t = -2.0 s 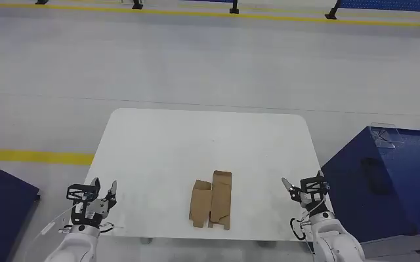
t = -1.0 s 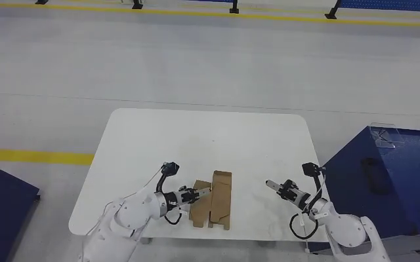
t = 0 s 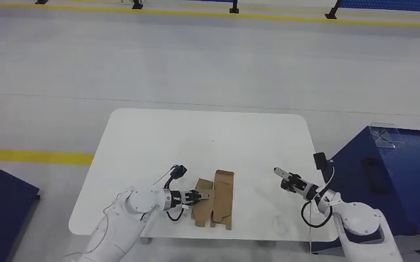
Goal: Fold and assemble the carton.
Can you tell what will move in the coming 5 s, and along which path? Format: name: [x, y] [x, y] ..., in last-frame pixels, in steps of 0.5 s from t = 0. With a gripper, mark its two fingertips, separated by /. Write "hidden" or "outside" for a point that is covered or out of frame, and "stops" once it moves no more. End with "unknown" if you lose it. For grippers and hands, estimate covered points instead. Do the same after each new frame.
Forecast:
brown cardboard carton: [214, 200] [221, 189] [224, 195] [226, 198] [230, 189] [233, 181] [238, 171] [230, 169] [244, 179] [256, 187] [261, 179]
robot's left gripper: [203, 197]/[210, 195] [213, 183]/[213, 183] [215, 188]/[215, 188] [216, 191]/[216, 191] [172, 184]/[175, 169] stops
robot's right gripper: [275, 169]/[283, 180] [275, 169]/[282, 181] [250, 175]/[246, 193] [233, 189]/[233, 192] [236, 187]/[236, 188] [264, 153]/[263, 153] [253, 160]/[253, 160] [217, 177]/[217, 178] [234, 175]/[234, 176] [260, 179]/[259, 179] [273, 182]/[273, 182]

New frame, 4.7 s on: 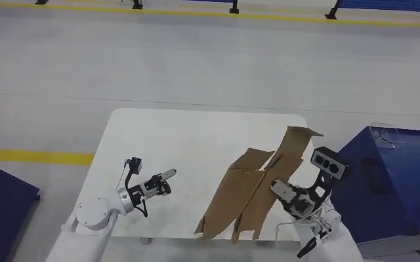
brown cardboard carton: [255, 189] [272, 160] [288, 147] [295, 159] [262, 140] [257, 165] [244, 160] [239, 167] [252, 162] [261, 154] [255, 166]
robot's right gripper: [272, 183]/[271, 182] [288, 170]/[288, 169] [277, 151]/[278, 150] [284, 158]/[284, 156] [268, 153]/[268, 153] [268, 177]/[268, 177] [282, 147]/[282, 146] [250, 179]/[250, 178] [304, 127]/[303, 126] [256, 191]/[256, 192] [264, 159]/[263, 160]

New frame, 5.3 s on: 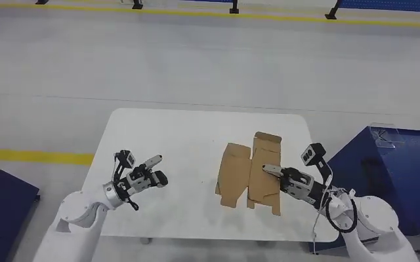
brown cardboard carton: [251, 174] [238, 191] [226, 206] [218, 209] [212, 212] [216, 230] [220, 235] [238, 203] [239, 192] [236, 197] [234, 203]
robot's left gripper: [168, 176]/[159, 155] [184, 199]/[182, 179] [202, 212]/[202, 200] [203, 206]/[203, 206] [195, 203]/[195, 203] [196, 230]/[196, 230] [203, 233]/[203, 234] [199, 226]/[198, 239] [185, 185]/[204, 229] [208, 199]/[229, 250] [225, 223]/outside
robot's right gripper: [261, 166]/[261, 166] [242, 187]/[242, 187] [233, 197]/[234, 198] [229, 199]/[231, 205] [234, 195]/[238, 210] [250, 179]/[244, 202] [233, 197]/[232, 201] [246, 173]/[245, 173] [248, 171]/[248, 171] [244, 170]/[244, 170] [231, 178]/[231, 178]

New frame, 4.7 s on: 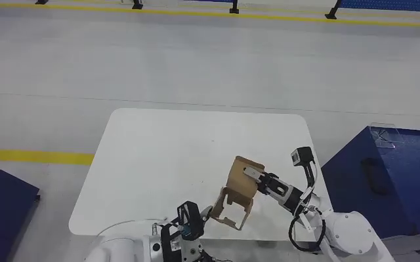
brown cardboard carton: [236, 198] [233, 207] [232, 206] [235, 199] [237, 189] [247, 179] [249, 179] [248, 187] [249, 187] [238, 189] [234, 191]
robot's left gripper: [215, 210]/outside [229, 223]/outside [228, 220]/outside [223, 212]/outside [213, 202]/[239, 256] [178, 175]/[223, 217] [183, 182]/[233, 212] [192, 179]/[243, 209] [192, 177]/[243, 205] [187, 176]/[240, 203] [194, 175]/[231, 193]
robot's right gripper: [243, 168]/[243, 168] [224, 185]/[224, 185] [221, 189]/[221, 189] [232, 172]/[232, 173] [245, 161]/[245, 161] [252, 147]/[252, 147] [243, 153]/[243, 154] [239, 160]/[238, 160] [234, 164]/[234, 164] [230, 161]/[230, 162] [229, 162]/[228, 162]

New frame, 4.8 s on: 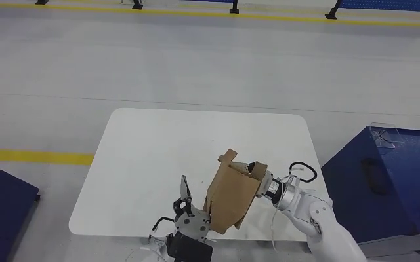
brown cardboard carton: [234, 193] [236, 189] [235, 184] [222, 172] [240, 184] [248, 195] [250, 200] [252, 186] [252, 186] [249, 199] [247, 203]
robot's left gripper: [186, 175]/[236, 199] [213, 182]/[215, 182] [212, 180]/[213, 181] [204, 171]/[205, 171] [224, 189]/[224, 189] [233, 200]/[234, 199] [237, 204]/[237, 204] [202, 183]/[214, 180] [180, 174]/[201, 195] [211, 196]/[225, 233] [221, 198]/[239, 232]
robot's right gripper: [228, 162]/[228, 163] [229, 161]/[229, 161] [246, 143]/[223, 180] [302, 118]/[264, 156] [304, 127]/[266, 163] [288, 165]/[260, 190] [253, 186]/[252, 189] [255, 180]/[254, 180] [256, 179]/[256, 179] [251, 198]/[251, 198] [250, 203]/[250, 203]

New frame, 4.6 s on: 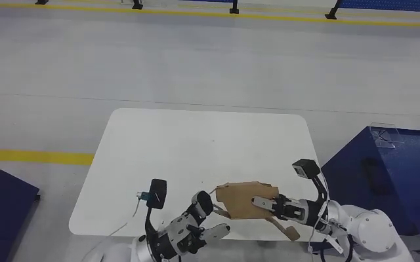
brown cardboard carton: [249, 202] [247, 204] [245, 205] [249, 198] [264, 192] [275, 198] [280, 192] [274, 186] [268, 193] [274, 188] [275, 190]
robot's left gripper: [212, 196]/[228, 230] [222, 200]/[240, 237] [228, 203]/[251, 243] [231, 201]/[254, 243] [194, 184]/[214, 212] [211, 189]/[236, 206] [216, 188]/[241, 202] [209, 188]/[233, 210] [217, 189]/[245, 210] [219, 187]/[249, 210] [203, 179]/[227, 214]
robot's right gripper: [251, 200]/[250, 200] [248, 204]/[248, 204] [246, 204]/[246, 204] [242, 201]/[242, 201] [279, 180]/[279, 180] [279, 198]/[278, 198] [291, 188]/[290, 188] [279, 176]/[279, 176] [269, 194]/[269, 194] [269, 189]/[268, 190] [286, 166]/[285, 167]

